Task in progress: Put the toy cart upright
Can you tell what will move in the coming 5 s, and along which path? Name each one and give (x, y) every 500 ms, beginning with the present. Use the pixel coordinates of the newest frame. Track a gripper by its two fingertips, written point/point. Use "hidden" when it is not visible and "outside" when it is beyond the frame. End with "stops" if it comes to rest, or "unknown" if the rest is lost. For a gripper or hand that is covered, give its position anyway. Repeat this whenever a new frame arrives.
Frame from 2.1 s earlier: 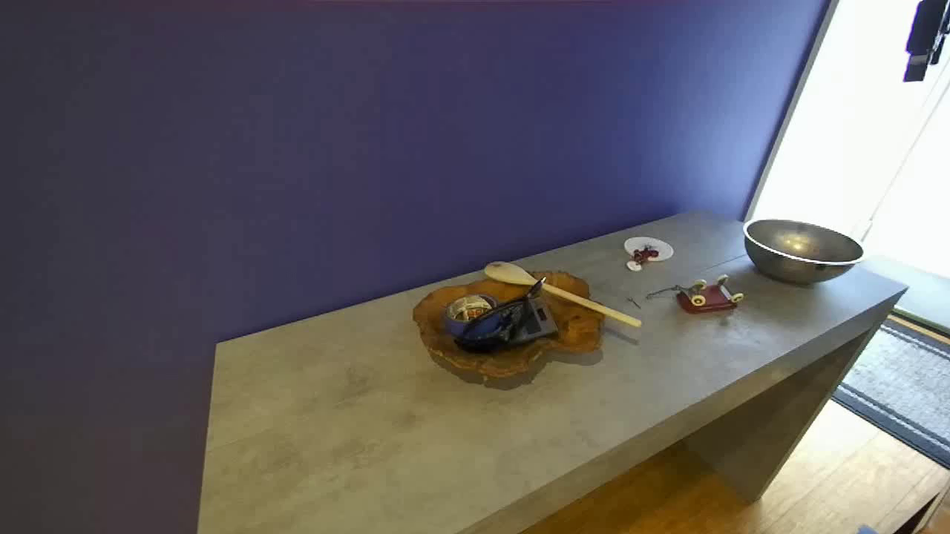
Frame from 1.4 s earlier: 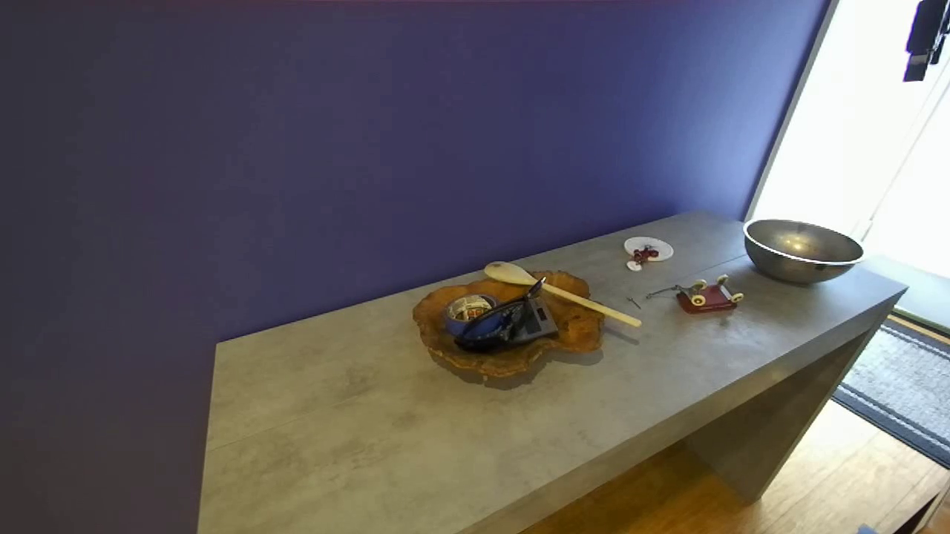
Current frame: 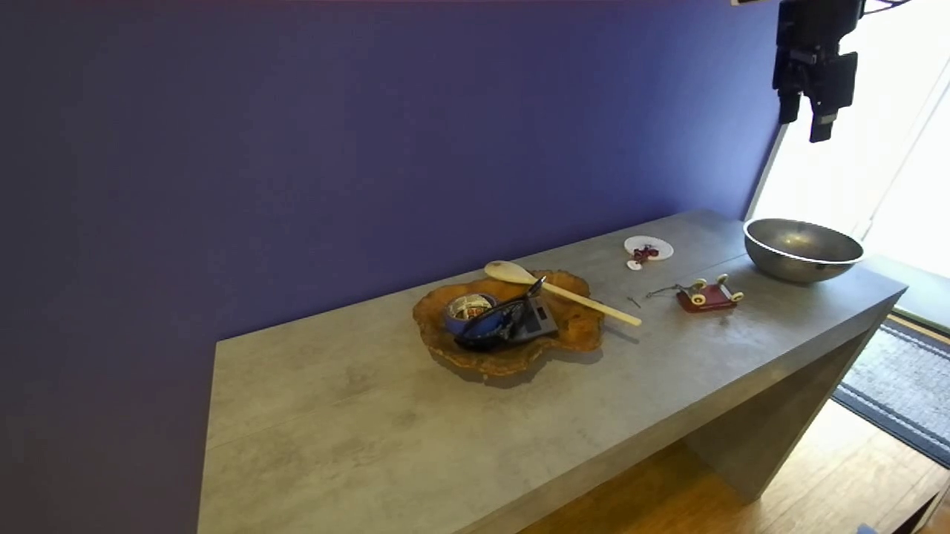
gripper: (789, 123)/(816, 141) (758, 200)/(794, 213) (701, 245)/(733, 263) (678, 263)/(709, 280) (678, 270)/(700, 287) (671, 277)/(688, 294) (665, 277)/(680, 297) (665, 276)/(678, 297) (667, 287)/(673, 296) (673, 290)/(674, 292) (681, 273)/(682, 274)

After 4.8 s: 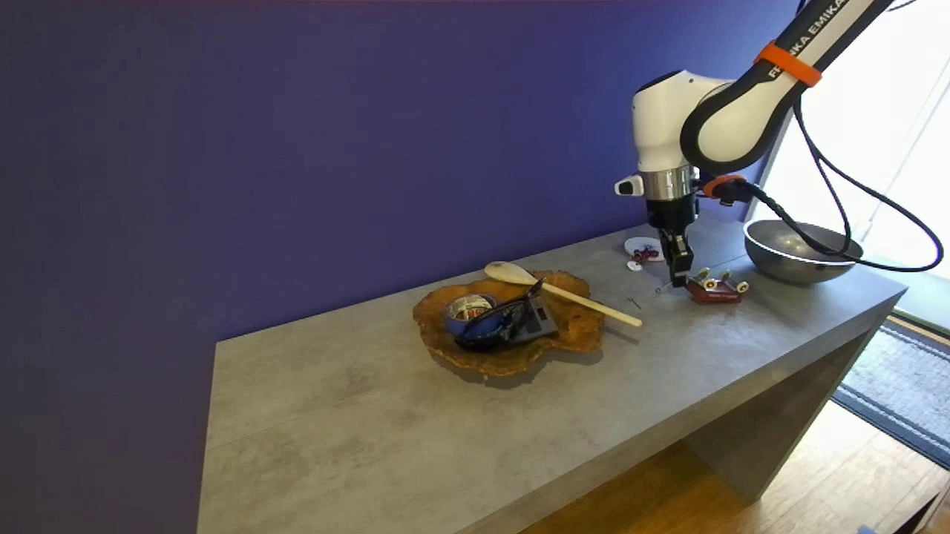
red toy cart: (712, 289) (710, 270) (689, 266) (677, 266) (665, 267) (662, 268) (665, 254) (667, 268) (663, 281) (651, 286) (647, 284)
gripper: (678, 283)/(679, 285) (682, 255)/(683, 257) (669, 244)/(671, 246) (651, 230)/(653, 231) (662, 235)/(665, 236) (659, 235)/(662, 236) (671, 222)/(674, 223) (677, 234)/(680, 235) (671, 250)/(674, 251) (664, 259)/(668, 260) (668, 266)/(671, 268)

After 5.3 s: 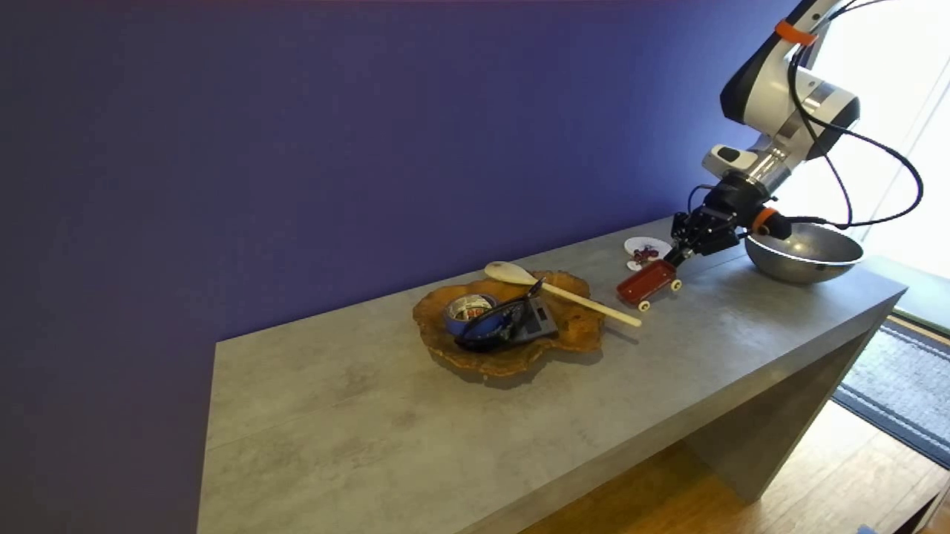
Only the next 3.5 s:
gripper: (671, 266)/(674, 267) (680, 260)/(682, 261) (686, 258)/(691, 260) (689, 254)/(710, 266) (699, 230)/(728, 248) (722, 200)/(744, 221) (727, 198)/(739, 216) (733, 195)/(733, 211)

